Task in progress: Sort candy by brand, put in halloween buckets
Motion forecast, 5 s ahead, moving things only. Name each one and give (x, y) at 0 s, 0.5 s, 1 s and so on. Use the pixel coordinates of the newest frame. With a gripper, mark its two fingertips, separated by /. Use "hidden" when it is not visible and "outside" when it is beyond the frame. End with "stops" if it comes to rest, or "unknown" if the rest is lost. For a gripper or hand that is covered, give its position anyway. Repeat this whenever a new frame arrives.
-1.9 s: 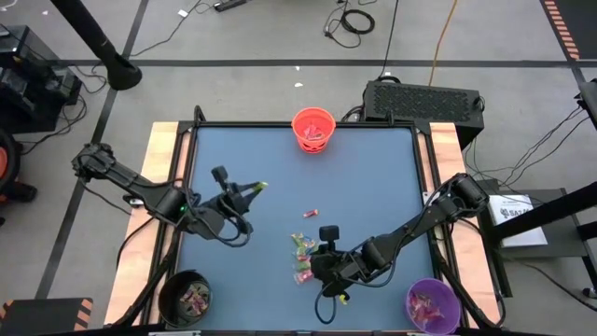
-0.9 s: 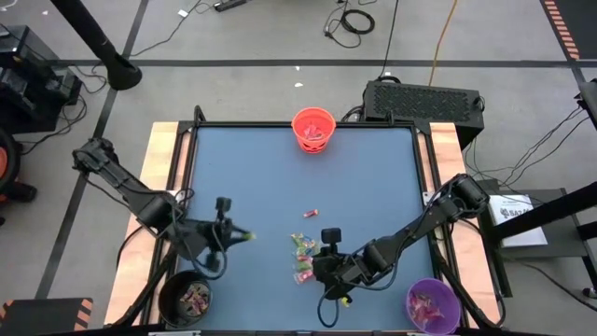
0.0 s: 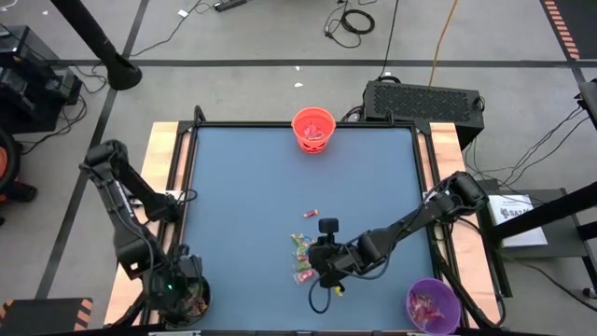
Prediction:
green candy in clear packet: (303, 249) (303, 249) (303, 249) (303, 249) (303, 249) (303, 249) (303, 249) (305, 243) (307, 236) (315, 220) (324, 216)
robot's left gripper: (189, 286)/(188, 295) (197, 270)/(194, 282) (239, 200)/(241, 210) (253, 197)/(256, 207) (264, 205)/(264, 215) (267, 201)/(267, 212) stops
robot's right gripper: (311, 251)/(311, 246) (318, 242)/(318, 237) (305, 252)/(303, 247) (305, 245)/(304, 237) (314, 246)/(313, 234) (309, 249)/(308, 237) (309, 246)/(308, 240) (308, 243)/(308, 243) (321, 233)/(321, 233) (327, 216)/(327, 216) (332, 212)/(332, 212)

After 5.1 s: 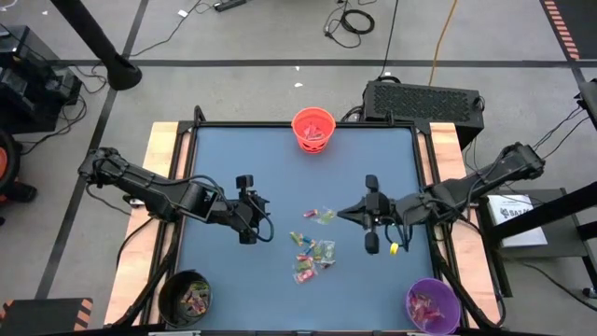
green candy in clear packet: (326, 216) (383, 256) (424, 296) hidden hidden (423, 301) stops
small yellow-green candy: (296, 239) (296, 239) (296, 239) (296, 239) (296, 239) (296, 239) (296, 239) (296, 239) (296, 239) (290, 228) (278, 212)
robot's left gripper: (269, 202)/(270, 213) (273, 203)/(274, 214) (281, 208)/(281, 218) (284, 194)/(285, 203) (288, 220)/(285, 229) (292, 225)/(290, 235) (297, 233)/(292, 241) (298, 236)/(294, 243) (296, 239)/(294, 241) (288, 229)/(287, 232) (269, 182)/(270, 186)
robot's right gripper: (337, 215)/(337, 215) (393, 255)/(393, 255) (439, 293)/(439, 293) (434, 306)/(436, 300) (360, 245)/(363, 236) (336, 222)/(338, 214) stops

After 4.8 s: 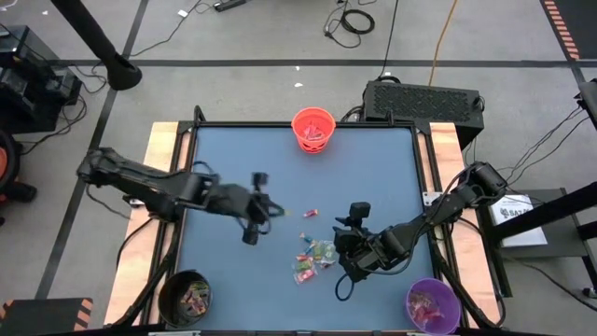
small yellow-green candy: (284, 213) (268, 210) (260, 221) (261, 240) hidden hidden hidden hidden hidden hidden hidden
robot's left gripper: (284, 210)/(283, 213) (248, 163)/(251, 166) (262, 188)/(263, 192) (260, 233)/(260, 237) (259, 235)/(260, 238) (261, 236)/(263, 238) (260, 232)/(264, 237) (259, 232)/(263, 237) (258, 233)/(263, 238) (254, 236)/(259, 242) (254, 240)/(256, 242)

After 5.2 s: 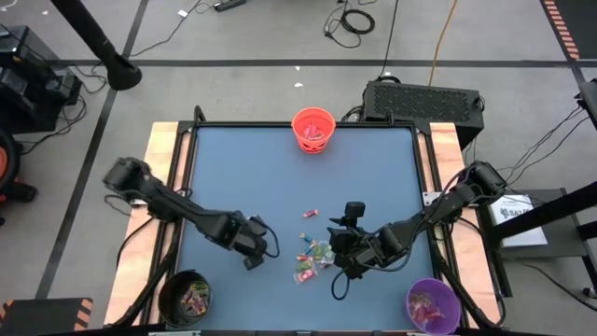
small yellow-green candy: hidden (225, 249) (223, 248) (227, 247) (231, 248) (235, 251) (238, 253) (239, 298) (240, 300) hidden hidden
robot's left gripper: (254, 240)/(255, 242) (229, 255)/(229, 255) (221, 248)/(221, 249) (225, 247)/(225, 248) (233, 256)/(233, 257) (239, 257)/(239, 258) (242, 255)/(242, 256) (238, 253)/(238, 254) (232, 303)/(231, 306) (239, 305)/(236, 310) (245, 298)/(237, 305)
robot's right gripper: (329, 227)/(330, 219) (329, 227)/(330, 219) (329, 227)/(330, 219) (285, 252)/(284, 243) (258, 258)/(256, 249) (239, 261)/(238, 252) (238, 257)/(237, 252) (246, 261)/(246, 261) (262, 271)/(261, 266) (294, 258)/(293, 251) (315, 240)/(315, 233)

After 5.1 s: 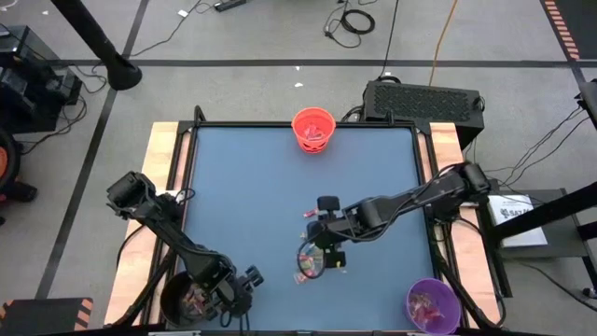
robot's left gripper: (246, 299)/(238, 306) (243, 296)/(234, 302) (249, 299)/(245, 310) (241, 290)/(236, 301) (240, 215)/(242, 227) (244, 207)/(248, 219) (248, 206)/(251, 218) (248, 206)/(251, 218) (247, 207)/(251, 218) (247, 206)/(251, 218) (250, 194)/(252, 205)
robot's right gripper: (316, 239)/(315, 232) (317, 234)/(317, 227) (314, 237)/(313, 230) (278, 262)/(278, 255) (243, 291)/(243, 284) (236, 305)/(235, 298) (234, 305)/(232, 298) (237, 301)/(236, 295) (256, 274)/(255, 268) (283, 237)/(282, 231) (327, 242)/(325, 235)

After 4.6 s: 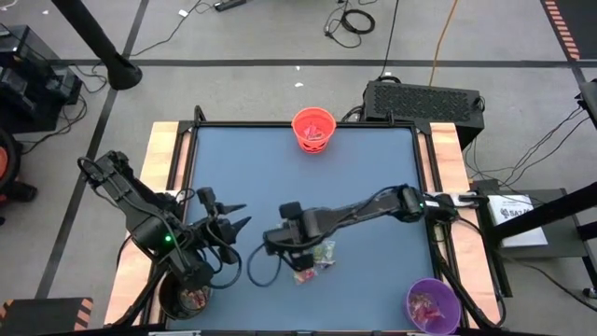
small yellow-green candy: hidden hidden hidden hidden hidden hidden hidden hidden (264, 225) (234, 228) (205, 272)
robot's left gripper: (247, 205)/(251, 216) (257, 197)/(257, 208) (281, 218)/(274, 225) (283, 228)/(274, 232) (284, 231)/(275, 233) (280, 231)/(276, 232) (279, 232)/(276, 233) (278, 230)/(275, 232) (263, 220)/(261, 225) (237, 225)/(237, 231) (195, 270)/(193, 275)
robot's right gripper: (292, 240)/(291, 233) (331, 236)/(330, 229) (348, 211)/(350, 204) (353, 209)/(354, 202) (351, 210)/(352, 203) (351, 211)/(352, 203) (351, 211)/(352, 203) (351, 211)/(352, 203) (350, 211)/(351, 204) (345, 213)/(346, 206) (343, 214)/(344, 206)

